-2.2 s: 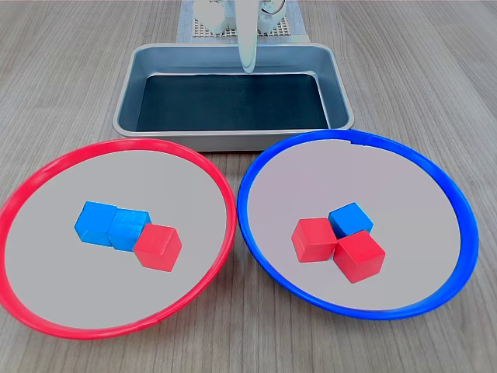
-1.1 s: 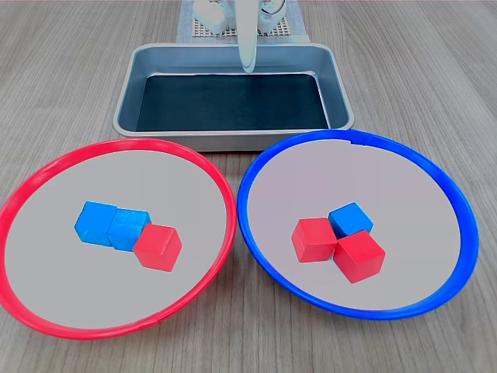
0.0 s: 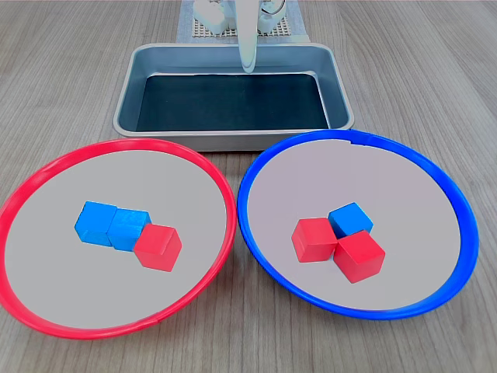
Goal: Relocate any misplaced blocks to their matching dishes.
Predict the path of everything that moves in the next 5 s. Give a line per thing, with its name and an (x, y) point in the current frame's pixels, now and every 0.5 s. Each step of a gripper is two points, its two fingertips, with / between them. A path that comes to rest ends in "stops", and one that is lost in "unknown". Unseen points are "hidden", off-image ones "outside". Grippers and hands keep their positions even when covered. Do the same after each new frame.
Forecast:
blue cube: (96, 224) (96, 224) (96, 224) (96, 224) (96, 224) (96, 224) (96, 224) (98, 216) (180, 183) (273, 161) (325, 176)
white robot gripper: (248, 71)/(247, 66) (248, 71)/(247, 66) outside (132, 133)/(122, 140) (101, 168)/(82, 194) (103, 183)/(85, 219) (104, 198)/(88, 245) (104, 202)/(88, 239) (180, 172)/(179, 207) (264, 152)/(283, 183) (307, 161)/(345, 189)

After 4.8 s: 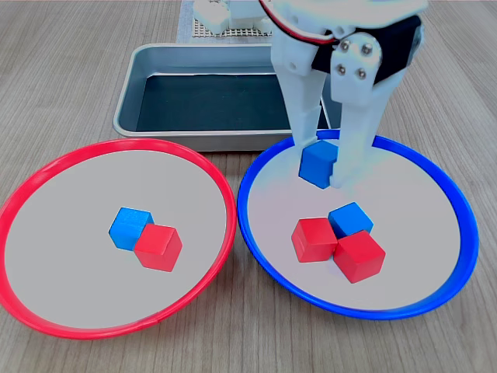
blue cube: (320, 164) (333, 195) (332, 196) (332, 198) (332, 198) (332, 198) (332, 198) (333, 199) hidden (332, 200) (332, 200)
red cube: (315, 240) (315, 240) (315, 240) (315, 240) (315, 240) (315, 240) (316, 237) (317, 234) (317, 231) (311, 196) (210, 163)
white robot gripper: (305, 155)/(338, 183) (310, 170)/(356, 198) (298, 175)/(340, 204) (286, 181)/(323, 210) (296, 198)/(327, 231) (303, 212)/(328, 249) (300, 219)/(320, 257) (304, 218)/(322, 258) (310, 216)/(321, 256) (302, 185)/(314, 221) (203, 155)/(208, 189)

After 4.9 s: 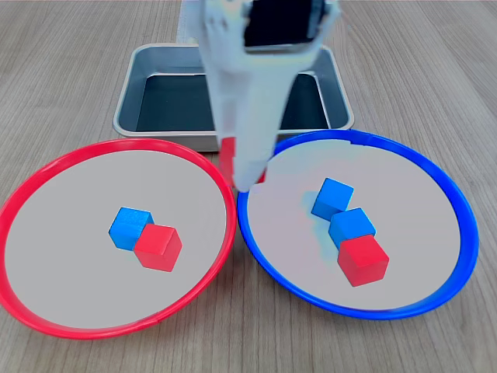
red cube: (242, 162) (78, 170) (47, 210) (90, 255) (129, 276) (149, 268) stops
blue cube: (131, 229) (131, 229) (131, 229) (131, 229) (129, 226) (125, 219) stops
red cube: (158, 248) (158, 248) (158, 248) (158, 248) (163, 239) (171, 224) (168, 225) stops
white robot gripper: (233, 153)/(243, 187) (85, 161)/(68, 194) (56, 198)/(35, 237) (94, 238)/(80, 281) (128, 252)/(126, 299) (144, 229)/(157, 281) (128, 197)/(138, 235) (93, 173)/(85, 204) (107, 184)/(102, 218) (122, 195)/(118, 231) (127, 202)/(125, 240)

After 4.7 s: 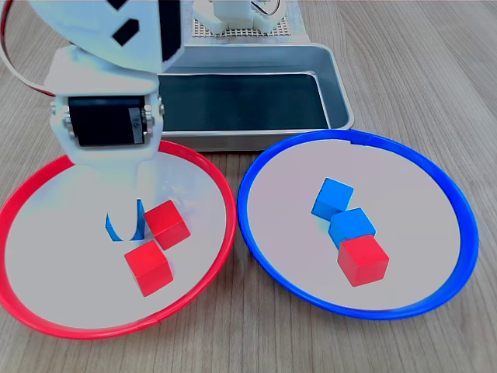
blue cube: (125, 220) (125, 221) (125, 222) (140, 210) (159, 195) (195, 182) (302, 180) (280, 199) (291, 210) (310, 221) (310, 221)
white robot gripper: (127, 200)/(125, 237) (127, 203)/(124, 242) (127, 207)/(124, 247) (141, 197)/(138, 236) (159, 183)/(156, 222) (193, 172)/(193, 209) (293, 172)/(310, 206) (268, 189)/(287, 222) (275, 196)/(299, 227) (288, 199)/(315, 227) (282, 207)/(318, 231)

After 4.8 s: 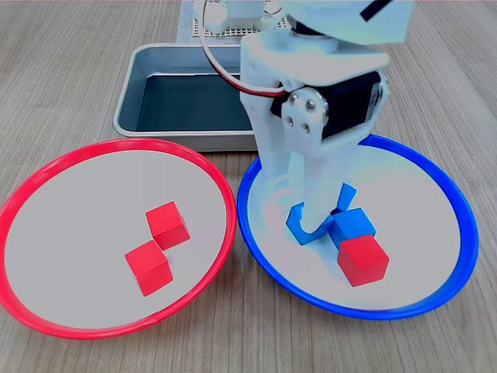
red cube: (363, 260) (363, 260) (363, 260) (363, 260) (363, 260) (363, 260) (363, 260) (362, 260) (361, 260) (358, 254) (329, 191)
white robot gripper: (279, 201)/(309, 229) (287, 215)/(332, 234) (294, 229)/(356, 239) (308, 232)/(380, 236) (323, 237)/(396, 236) (322, 249)/(393, 248) (329, 257)/(398, 252) (332, 265)/(395, 257) (334, 269)/(380, 257) (333, 262)/(379, 251) (301, 198)/(354, 201)

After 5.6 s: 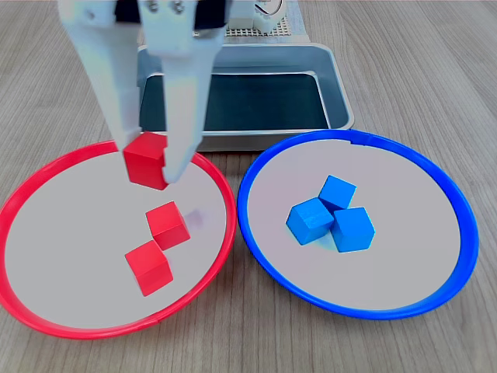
red cube: (149, 161) (138, 184) (127, 207) (119, 225) stops
white robot gripper: (127, 151)/(170, 179) (119, 173)/(156, 200) (110, 195)/(143, 222) (98, 206)/(128, 232) (80, 172)/(115, 191) (194, 74)/(207, 70) (254, 32)/(261, 22) (247, 31)/(245, 19) (248, 49)/(246, 41) (248, 68)/(246, 63) (247, 73)/(244, 67)

